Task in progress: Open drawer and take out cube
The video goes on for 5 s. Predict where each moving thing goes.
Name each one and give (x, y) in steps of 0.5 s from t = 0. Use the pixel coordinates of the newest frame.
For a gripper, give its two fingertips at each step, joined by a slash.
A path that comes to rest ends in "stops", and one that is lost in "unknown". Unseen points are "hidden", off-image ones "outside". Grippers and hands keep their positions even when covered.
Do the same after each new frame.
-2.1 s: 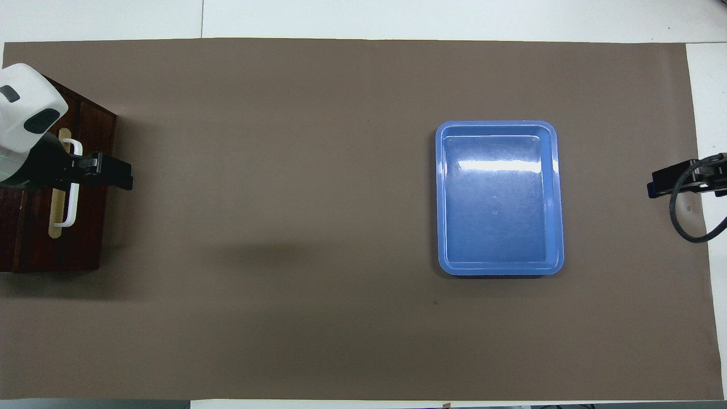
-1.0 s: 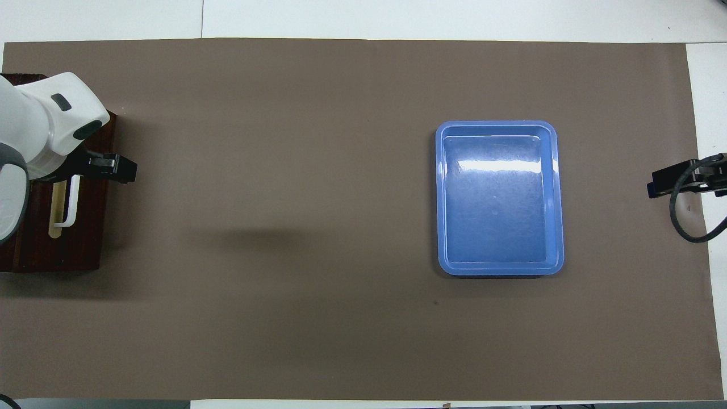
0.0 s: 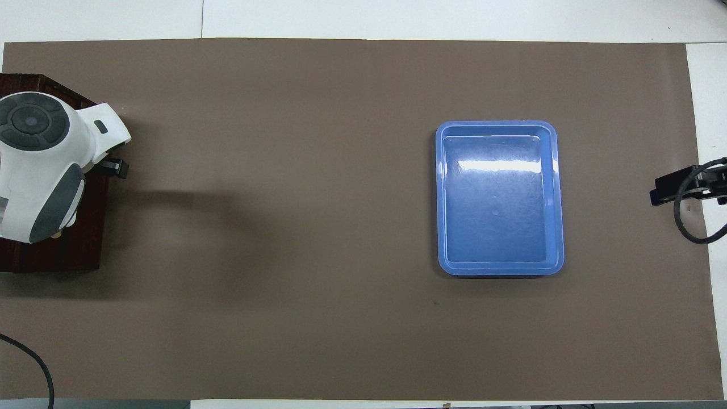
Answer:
wooden drawer with white handle: (27, 180) (27, 180) (51, 178) (63, 178) (82, 179) stops
robot's left gripper: (109, 170)/(56, 158) (122, 175)/(71, 163) (161, 175)/(113, 160) (176, 179)/(129, 163) (195, 184)/(150, 167) (196, 171)/(145, 158) (135, 128)/(85, 155) (76, 127)/(52, 173) (81, 142)/(64, 188) (85, 146)/(71, 191) (88, 150)/(76, 191)

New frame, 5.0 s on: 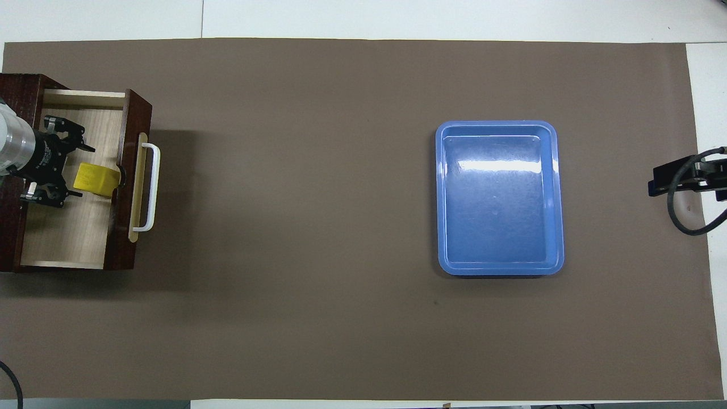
yellow cube: (97, 180) (97, 175) (90, 153) (187, 150) (259, 163) (264, 163) (268, 162) (272, 164) stops
robot's left gripper: (87, 149)/(76, 192) (89, 158)/(82, 184) (60, 137)/(55, 168) (192, 137)/(195, 167) (243, 150)/(249, 177) (247, 150)/(253, 177) (251, 149)/(256, 176) (255, 150)/(259, 178) stops
robot's right gripper: (717, 192)/(654, 188) (659, 207)/(606, 181) (558, 214)/(527, 168) (475, 205)/(461, 156) (422, 213)/(414, 166) (358, 203)/(356, 158) (312, 205)/(312, 160) (294, 198)/(293, 151) (287, 190)/(287, 142) (284, 192)/(282, 144) (278, 199)/(276, 151)

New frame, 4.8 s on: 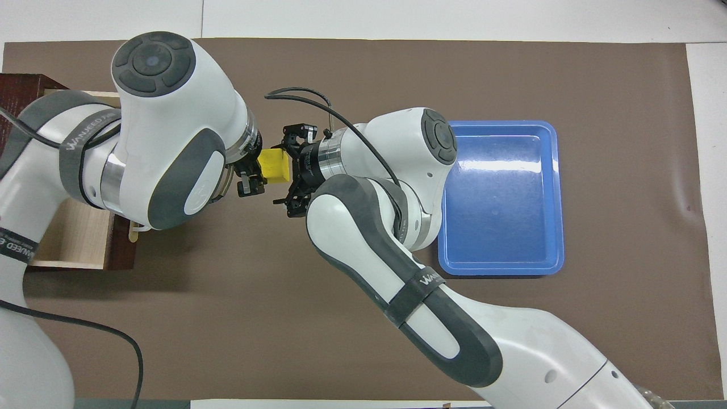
wooden drawer with white handle: (83, 180) (83, 180) (83, 180) (83, 180) (83, 180) (83, 180) (83, 180) (80, 180) (58, 180) (35, 180) (28, 180)
yellow cube: (275, 166) (277, 166) (278, 167) (280, 165) (285, 161) (339, 128) (432, 130) (495, 174) (519, 213) (521, 231) (518, 235)
robot's left gripper: (256, 152)/(260, 179) (258, 152)/(262, 179) (261, 154)/(264, 182) (263, 152)/(266, 180) (246, 136)/(253, 184) (204, 129)/(204, 176) (157, 142)/(153, 187) (136, 152)/(129, 198) (109, 151)/(99, 196) (71, 154)/(59, 199) (59, 156)/(46, 201)
robot's right gripper: (277, 199)/(274, 151) (278, 197)/(276, 152) (279, 184)/(278, 155) (281, 182)/(280, 153) (288, 176)/(288, 148) (324, 145)/(325, 116) (434, 140)/(435, 111) (496, 185)/(495, 158) (519, 228)/(516, 203) (519, 243)/(516, 218) (518, 246)/(514, 223)

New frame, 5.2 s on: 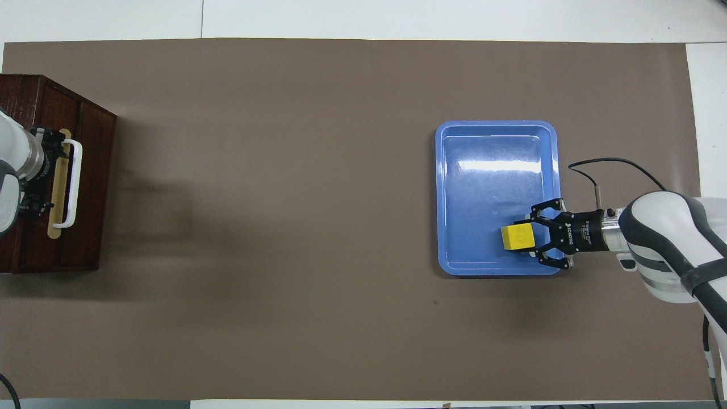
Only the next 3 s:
robot's left gripper: (60, 156)/(46, 201) (95, 145)/(79, 192) (105, 143)/(66, 187) (99, 179)/(39, 195) (115, 181)/(55, 192) (119, 182)/(61, 191) (124, 186)/(66, 189)
robot's right gripper: (517, 247)/(514, 223) (523, 254)/(517, 214) (541, 215)/(534, 168) (615, 182)/(580, 140) (715, 176)/(650, 175) (710, 192)/(648, 198) (719, 185)/(657, 189)

